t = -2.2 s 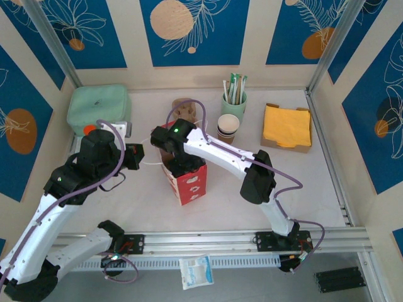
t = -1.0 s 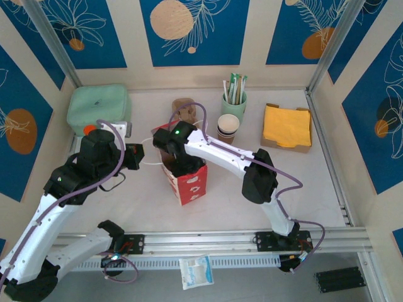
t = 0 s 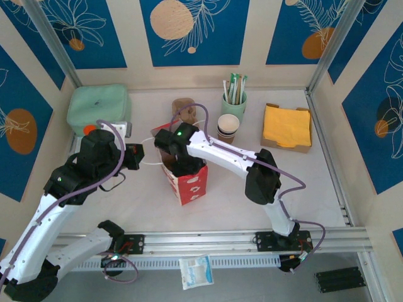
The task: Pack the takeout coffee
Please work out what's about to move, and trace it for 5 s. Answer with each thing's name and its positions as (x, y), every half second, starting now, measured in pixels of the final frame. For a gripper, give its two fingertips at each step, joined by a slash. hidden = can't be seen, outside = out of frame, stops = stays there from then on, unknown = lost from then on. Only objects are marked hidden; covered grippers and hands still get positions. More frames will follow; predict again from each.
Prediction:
robot's right gripper: (186, 181)/(199, 176) (186, 182)/(199, 176) (186, 182)/(199, 176) (186, 182)/(199, 176) (186, 182)/(199, 176) (185, 182)/(199, 176) (183, 182)/(200, 175) (182, 182)/(199, 174) (178, 177)/(195, 170) (176, 173)/(194, 166) (174, 168)/(193, 160)

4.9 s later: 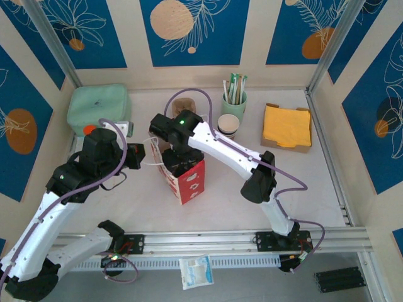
robot's left gripper: (143, 146)/(143, 146) (143, 146)/(143, 146) (143, 146)/(143, 146) (143, 146)/(143, 146) (143, 146)/(143, 146) (139, 144)/(144, 144) (133, 139)/(145, 139) (132, 125)/(148, 125) (145, 108)/(162, 109) (174, 92)/(191, 92) (191, 87)/(208, 86)
robot's right gripper: (175, 169)/(193, 162) (172, 163)/(191, 156) (168, 161)/(188, 153) (167, 162)/(187, 154) (166, 164)/(185, 155) (167, 163)/(187, 154) (174, 158)/(195, 149) (198, 137)/(220, 130) (219, 107)/(243, 107) (234, 88)/(251, 95) (245, 84)/(256, 92)

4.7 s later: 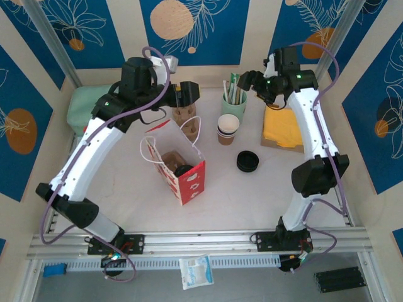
brown wrapped straw: (238, 94) (238, 94) (238, 94) (238, 94) (238, 94) (237, 95) (237, 95) (236, 94) (237, 92) (237, 90) (232, 82)
robot's left gripper: (182, 89)/(199, 89) (196, 87)/(213, 87) (203, 86)/(220, 85) (205, 88)/(221, 86) (206, 89)/(222, 87) (206, 88)/(222, 87) (208, 88)/(224, 87) (208, 88)/(225, 87) (208, 88)/(225, 87) (206, 88)/(223, 87) (194, 85)/(214, 86)
robot's right gripper: (240, 87)/(256, 95) (243, 85)/(252, 91) (239, 84)/(244, 87) (237, 89)/(241, 91) (239, 86)/(242, 89) (238, 88)/(241, 90) (239, 91)/(239, 91) (240, 84)/(241, 84) (243, 86)/(243, 86) (251, 72)/(251, 72) (259, 61)/(259, 61)

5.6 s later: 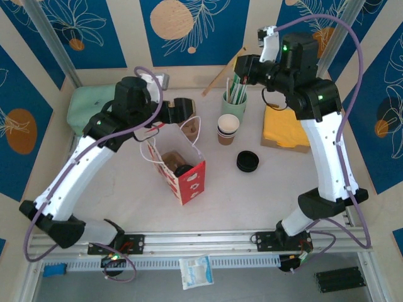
brown wrapped straw: (224, 72) (208, 97) (192, 123) (181, 147) (177, 155) (173, 162) (167, 165) (164, 165) stops
robot's left gripper: (171, 104)/(192, 105) (146, 116)/(169, 116) (139, 127)/(163, 126) (138, 134)/(161, 134) (137, 136)/(160, 136) (136, 136)/(159, 135) (137, 135)/(160, 134) (137, 133)/(160, 132) (140, 126)/(163, 125) (158, 116)/(180, 116) (196, 111)/(218, 115)
robot's right gripper: (236, 62)/(237, 62) (210, 83)/(210, 83) (192, 112)/(193, 112) (181, 132)/(181, 132) (176, 143)/(176, 143) (171, 150)/(171, 149) (167, 154)/(172, 150) (167, 151)/(175, 144) (181, 132)/(194, 124) (221, 120)/(237, 119) (261, 116)/(273, 125)

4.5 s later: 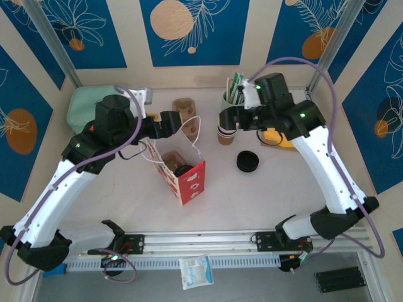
robot's left gripper: (158, 116)/(180, 116) (196, 111)/(218, 115) (227, 114)/(249, 120) (244, 117)/(266, 125) (248, 118)/(270, 126) (249, 121)/(271, 129) (249, 122)/(270, 131) stops
robot's right gripper: (222, 120)/(238, 119) (261, 116)/(273, 125) (283, 126)/(289, 139) (286, 135)/(288, 145) (284, 140)/(286, 149) (282, 141)/(283, 148) (283, 140)/(284, 145) stops

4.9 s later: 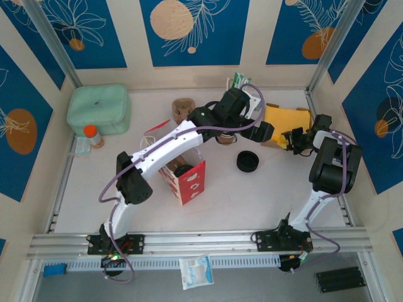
yellow napkin: (287, 126) (287, 126) (287, 126) (287, 128) (287, 128) (287, 128) (287, 128) (286, 127) (286, 125) (267, 108) (236, 101)
robot's left gripper: (250, 124)/(270, 132) (250, 124)/(270, 132) (250, 124)/(270, 132) (250, 124)/(270, 132) (250, 124)/(270, 132) (250, 123)/(271, 132) (250, 123)/(271, 132) (251, 119)/(272, 127) (241, 109)/(264, 118) (211, 98)/(235, 105) (166, 89)/(192, 92)
robot's right gripper: (281, 139)/(282, 143) (281, 139)/(282, 143) (282, 140)/(282, 141) (284, 137)/(284, 137) (281, 147)/(281, 151) (281, 144)/(282, 152) (284, 146)/(284, 146) (293, 131)/(293, 131) (297, 113)/(297, 114) (277, 93)/(277, 93) (248, 80)/(248, 80)

